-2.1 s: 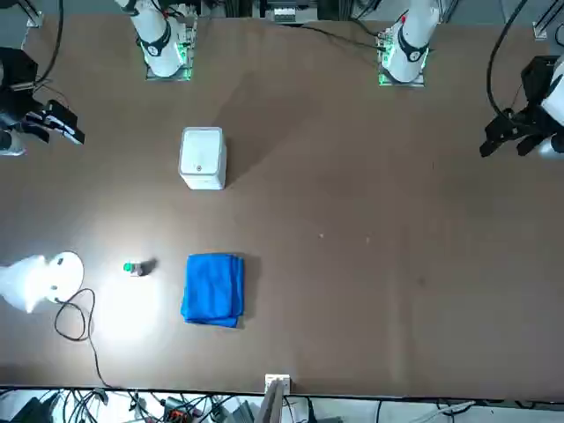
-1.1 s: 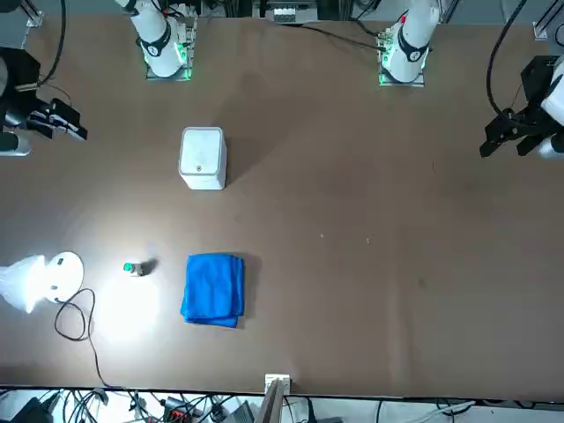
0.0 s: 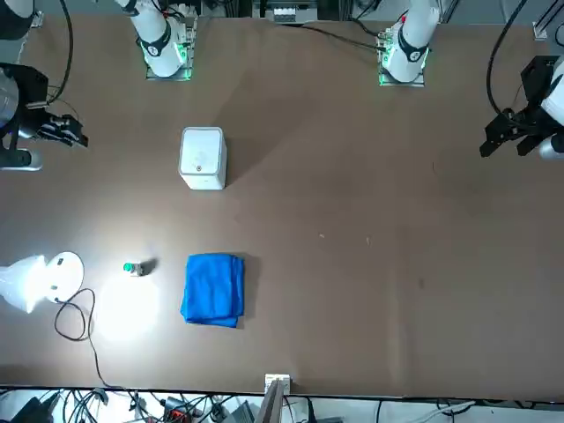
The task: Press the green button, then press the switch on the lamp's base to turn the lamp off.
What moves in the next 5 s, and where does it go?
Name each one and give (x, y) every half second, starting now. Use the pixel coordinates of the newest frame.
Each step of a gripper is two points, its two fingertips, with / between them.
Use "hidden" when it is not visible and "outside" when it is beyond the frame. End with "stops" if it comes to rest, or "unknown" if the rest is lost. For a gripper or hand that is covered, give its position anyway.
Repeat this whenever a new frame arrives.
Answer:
left gripper: (86, 145)/(71, 145) (82, 147)/(77, 146) (90, 179)/(86, 179) (101, 222)/(97, 222) (114, 257)/(111, 257) (133, 270)/(130, 271) stops

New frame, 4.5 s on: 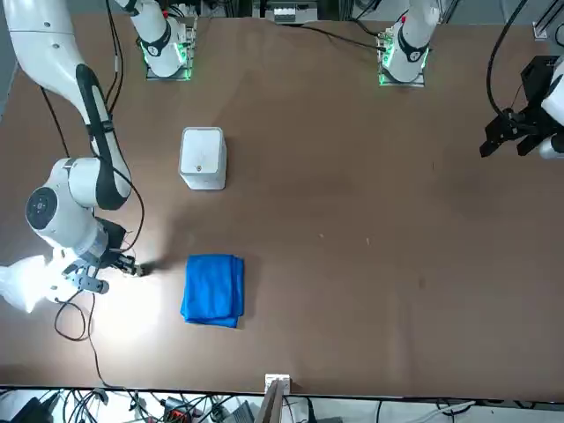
left gripper: (136, 272)/(132, 272) (134, 271)/(130, 271) (132, 270)/(128, 270) (125, 263)/(122, 264) (106, 242)/(102, 242) (88, 220)/(85, 220) (73, 211)/(69, 211) (60, 220)/(56, 220) (60, 235)/(57, 235) (60, 246)/(57, 246) (59, 252)/(56, 252)

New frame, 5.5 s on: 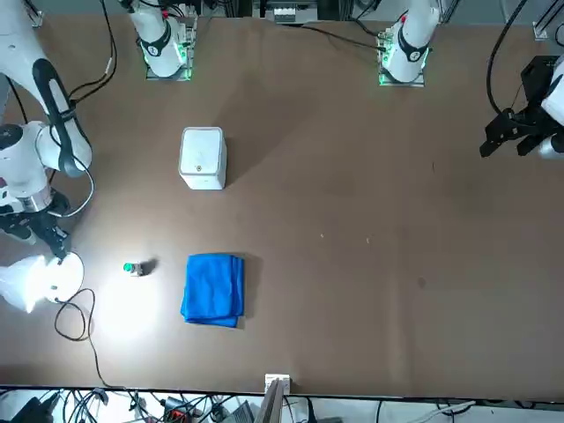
left gripper: (63, 257)/(60, 258) (63, 261)/(59, 262) (64, 261)/(60, 262) (65, 261)/(62, 262) (66, 261)/(62, 262) (66, 261)/(63, 262) (66, 261)/(63, 262) (61, 249)/(57, 249) (61, 209)/(57, 210) (67, 171)/(63, 172) (73, 159)/(59, 160)

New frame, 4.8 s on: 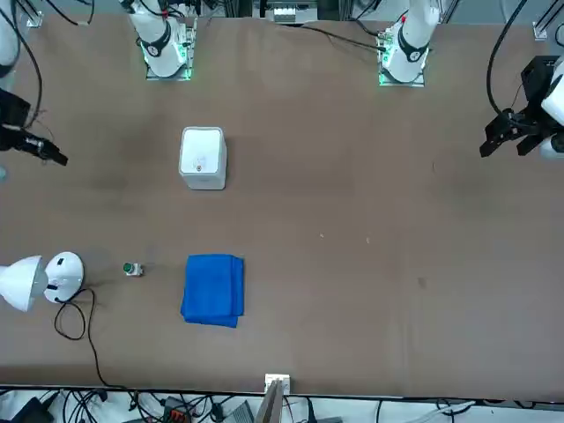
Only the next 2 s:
left gripper: (67, 163)/(63, 164) (79, 155)/(54, 156) (100, 152)/(64, 155) (98, 139)/(62, 142) (87, 128)/(51, 129)

